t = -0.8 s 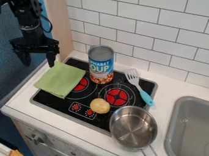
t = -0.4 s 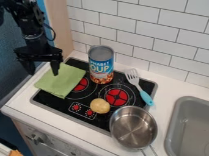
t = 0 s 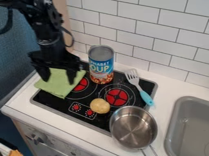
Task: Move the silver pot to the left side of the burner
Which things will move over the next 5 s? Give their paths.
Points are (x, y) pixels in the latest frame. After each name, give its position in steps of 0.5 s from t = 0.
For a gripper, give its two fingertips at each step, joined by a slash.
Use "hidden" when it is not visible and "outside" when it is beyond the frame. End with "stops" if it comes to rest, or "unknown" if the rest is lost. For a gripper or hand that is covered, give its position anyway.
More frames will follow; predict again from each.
silver pot: (134, 129) (134, 129) (134, 129) (134, 129) (132, 130) (127, 131) (105, 111) (84, 91) (72, 81) (62, 74) (58, 71)
black robot gripper: (46, 81)/(72, 84) (81, 101)/(106, 106) (93, 119)/(119, 128) (95, 130)/(121, 141) (101, 135)/(114, 139) (100, 131)/(106, 131) (78, 113)/(85, 112) (57, 94)/(63, 94) (47, 86)/(53, 85) (40, 80)/(46, 79) (38, 77)/(43, 76)

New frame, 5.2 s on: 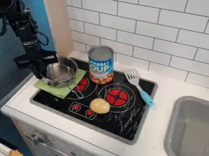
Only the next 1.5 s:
black robot gripper: (40, 78)/(45, 77) (36, 79)/(45, 78) (38, 71)/(57, 71) (53, 60)/(77, 65)

